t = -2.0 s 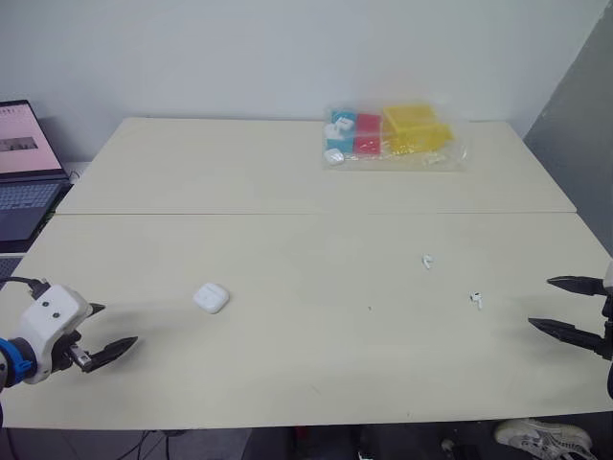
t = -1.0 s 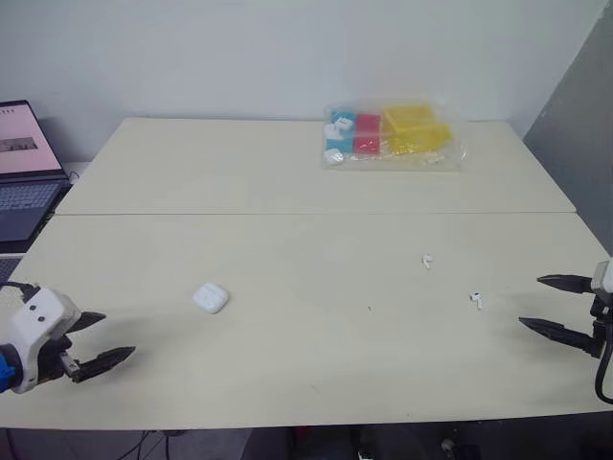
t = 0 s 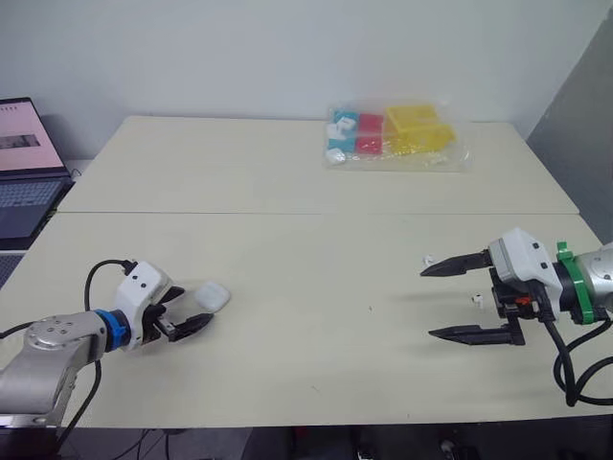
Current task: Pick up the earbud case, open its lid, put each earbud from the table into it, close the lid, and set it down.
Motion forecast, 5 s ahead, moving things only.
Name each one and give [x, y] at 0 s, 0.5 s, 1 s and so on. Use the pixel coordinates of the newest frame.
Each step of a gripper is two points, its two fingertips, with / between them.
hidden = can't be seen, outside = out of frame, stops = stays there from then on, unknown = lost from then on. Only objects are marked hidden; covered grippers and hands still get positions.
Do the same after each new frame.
white earbud case: [212, 297] [215, 295] [216, 294] [215, 293] [298, 279] [348, 277] [357, 276] [360, 279] [360, 277] [373, 278] [385, 280]
left gripper: [185, 290]/[214, 314] [198, 285]/[225, 307] [203, 283]/[231, 303] [205, 283]/[230, 302] [295, 263]/[308, 294] [351, 257]/[356, 296] [361, 256]/[362, 298] [364, 259]/[366, 300] [361, 247]/[366, 300] [368, 253]/[374, 303] [374, 258]/[383, 307]
right gripper: [420, 274]/[428, 333] [405, 274]/[414, 333] [394, 260]/[402, 318] [391, 259]/[399, 318] [399, 244]/[393, 290] [384, 262]/[368, 286] [364, 277]/[351, 293] [363, 279]/[351, 291] [364, 280]/[352, 290] [377, 276]/[368, 291] [389, 272]/[383, 291]

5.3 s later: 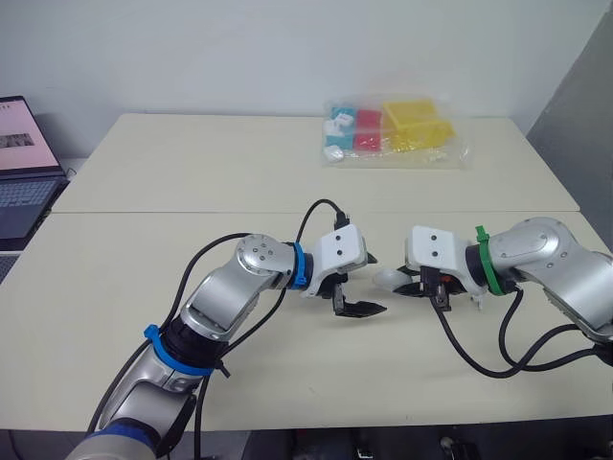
white earbud case: [393, 281] [390, 283] [388, 285] [385, 286] [383, 286] [384, 284] [388, 283] [392, 281] [382, 273] stops
left gripper: [378, 262]/[388, 309] [379, 266]/[387, 302] [380, 271]/[387, 296] [380, 270]/[386, 297] [381, 271]/[386, 301] [383, 274]/[389, 300] [386, 275]/[393, 297] [389, 276]/[397, 294] [379, 269]/[387, 287] [375, 273]/[384, 289] [375, 276]/[384, 292]
right gripper: [397, 270]/[392, 291] [394, 272]/[390, 293] [391, 274]/[388, 295] [388, 275]/[385, 296] [386, 275]/[384, 296] [392, 265]/[389, 294] [401, 248]/[400, 290] [410, 231]/[410, 286] [385, 230]/[384, 286] [385, 225]/[382, 277] [393, 221]/[389, 274]

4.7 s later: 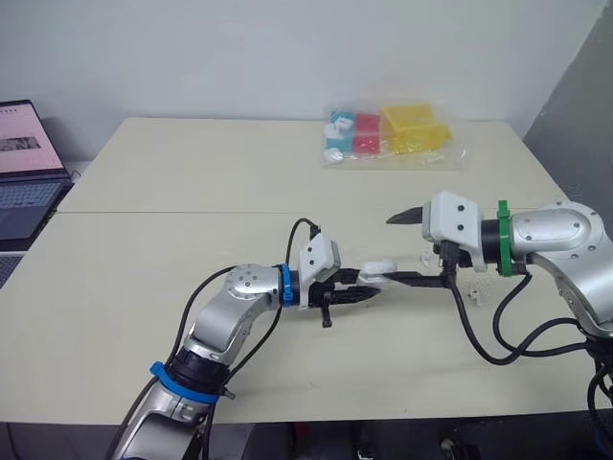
white earbud case: [377, 274] [380, 275] [362, 278] [363, 279] [364, 280] [363, 280] [361, 286] [357, 294] [360, 296] [364, 298] [365, 297]
white earbud: [476, 300] [476, 300] [476, 300] [476, 300] hidden hidden hidden [481, 320] stops
left gripper: [374, 274]/[382, 289] [376, 278]/[385, 294] [359, 281]/[368, 295] [361, 281]/[369, 297] [361, 282]/[370, 297] [361, 282]/[369, 298] [358, 287]/[367, 303] [354, 295]/[363, 311] [357, 297]/[365, 313] [360, 299]/[369, 314] [361, 299]/[370, 314]
right gripper: [385, 222]/[381, 274] [398, 220]/[394, 273] [490, 255]/[455, 281] [491, 271]/[458, 294] [482, 287]/[463, 297] [479, 293]/[469, 297] [478, 301]/[473, 308] [473, 313]/[475, 324] [476, 306]/[476, 326] [480, 295]/[477, 325] [479, 298]/[473, 327]

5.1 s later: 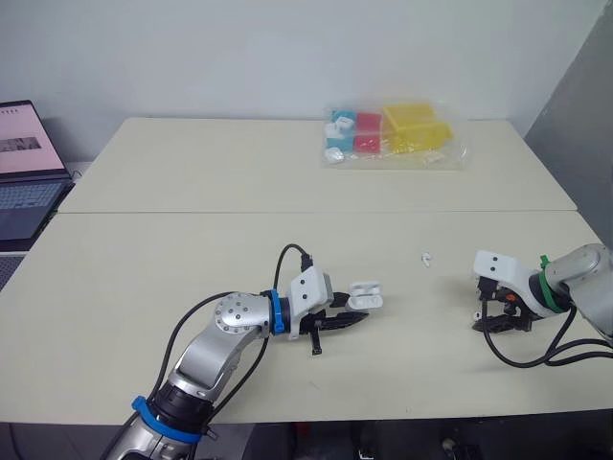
white earbud case: [365, 297] [365, 297] [369, 281] [371, 244] [369, 242] [369, 244] [368, 245] [366, 243] [365, 246] [364, 250] [362, 254]
white earbud: [480, 317] [480, 315] [458, 265] [383, 215] [381, 225] [380, 232] [378, 238] [375, 240] [373, 244] [372, 249] [371, 253]
left gripper: [361, 299]/[370, 313] [361, 299]/[370, 313] [365, 285]/[374, 299] [368, 248]/[380, 259] [367, 247]/[379, 257] [367, 249]/[379, 259] [366, 250]/[379, 260] [364, 248]/[376, 258] [362, 250]/[374, 261] [361, 254]/[373, 266] [360, 258]/[372, 270]
right gripper: [478, 299]/[472, 328] [477, 310]/[474, 319] [451, 259]/[449, 271] [382, 206]/[373, 219] [383, 216]/[373, 227] [382, 223]/[372, 234] [382, 228]/[371, 242] [393, 228]/[371, 257] [404, 235]/[383, 259] [414, 244]/[396, 257] [424, 252]/[410, 256]

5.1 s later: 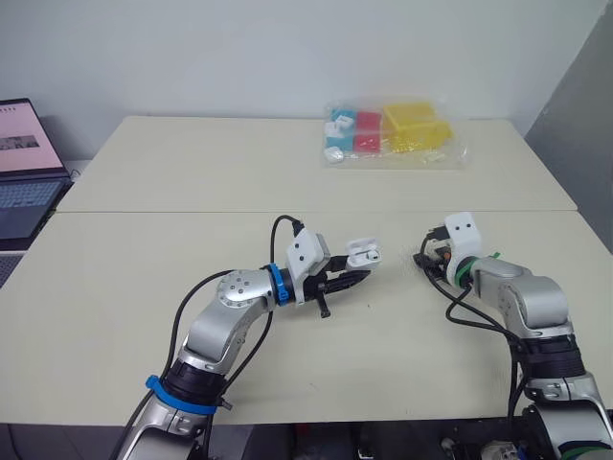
white earbud case: [362, 255] [362, 258] [361, 262] [358, 269] [359, 272] [362, 272] [366, 272] [366, 272] [368, 266] [369, 255] [369, 243]
white earbud: [371, 254] [370, 257] [369, 261] [367, 270] [368, 273] [371, 273] [374, 272] [374, 272] [377, 265] hidden hidden
white earbud: hidden hidden [436, 302] [454, 318] [463, 325] [464, 325] [466, 325] [464, 320] [454, 291] [425, 255] [387, 225]
left gripper: [360, 259]/[372, 271] [359, 261]/[370, 274] [357, 265]/[368, 278] [354, 273]/[366, 285] [355, 276]/[367, 288] [359, 277]/[370, 288] [362, 277]/[374, 288] [362, 277]/[374, 288] [364, 270]/[377, 281] [366, 259]/[379, 269] [367, 247]/[380, 257]
right gripper: [426, 254]/[413, 256] [428, 275]/[420, 282] [432, 296]/[430, 306] [447, 312]/[449, 324] [455, 316]/[457, 332] [460, 310]/[458, 334] [464, 305]/[460, 335] [462, 309]/[460, 329] [451, 285]/[449, 297] [423, 248]/[417, 261] [386, 217]/[377, 228]

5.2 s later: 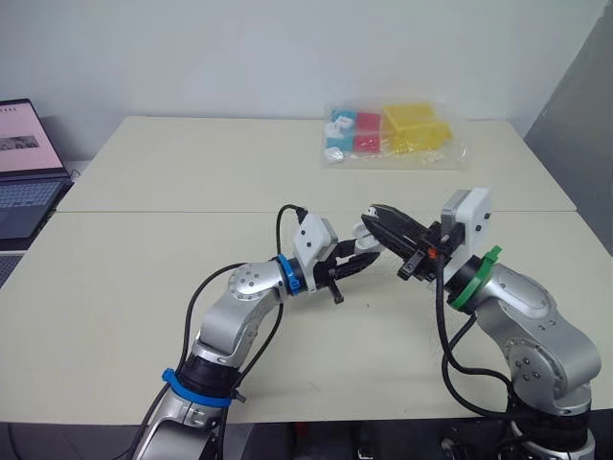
white earbud case: [369, 239] [369, 240] [369, 241] [370, 242] [371, 245] [373, 249] [375, 255] [378, 263] [377, 264] [361, 281] [346, 298]
white earbud: [372, 213] [369, 221] [365, 230] [363, 238] [365, 244] [367, 250] hidden hidden hidden hidden hidden
left gripper: [367, 242]/[380, 252] [367, 244]/[380, 254] [367, 246]/[379, 255] [367, 248]/[379, 257] [368, 250]/[380, 261] [369, 253]/[382, 264] [371, 257]/[383, 269] [373, 262]/[385, 275] [373, 263]/[384, 275] [361, 282]/[369, 292] [349, 302]/[353, 310]
right gripper: [372, 204]/[361, 216] [369, 213]/[358, 224] [366, 222]/[356, 233] [367, 224]/[357, 234] [383, 201]/[376, 209] [399, 177]/[394, 184] [395, 193]/[392, 198] [378, 234]/[376, 239] [378, 243]/[376, 248] [392, 264]/[391, 269] [406, 285]/[405, 289]

